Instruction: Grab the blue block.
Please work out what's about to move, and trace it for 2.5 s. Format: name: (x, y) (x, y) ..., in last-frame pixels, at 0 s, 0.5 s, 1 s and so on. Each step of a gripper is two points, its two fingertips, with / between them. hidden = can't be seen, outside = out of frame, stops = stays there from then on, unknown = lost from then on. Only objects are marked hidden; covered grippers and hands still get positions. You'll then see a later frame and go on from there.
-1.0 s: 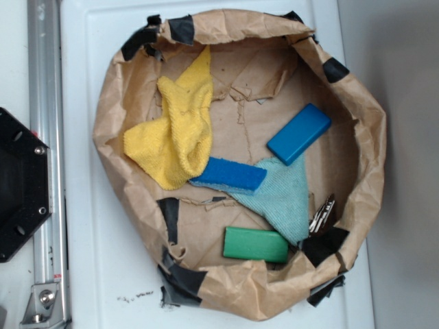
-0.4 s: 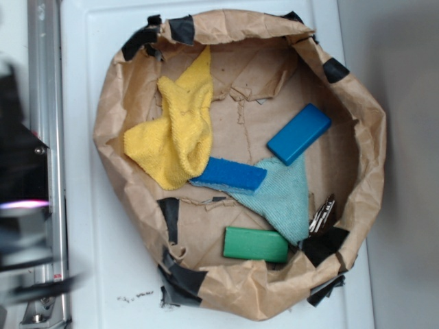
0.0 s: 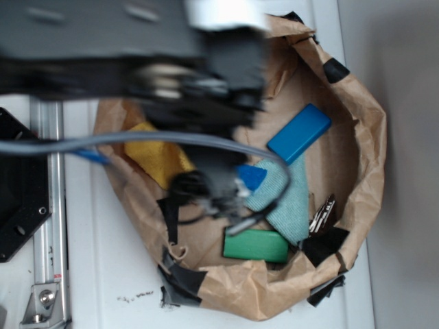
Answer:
blue block: (299, 134) (299, 134) (300, 135) (305, 139) (308, 142) hidden
light teal cloth: (276, 195) (276, 195) (276, 195) (278, 195) (278, 198) (277, 204)
robot's right gripper: (177, 115)/(214, 190) (230, 140)/(266, 195) (271, 136)/(311, 182) (287, 143)/(323, 187) (267, 139)/(294, 180) (242, 114)/(261, 176)

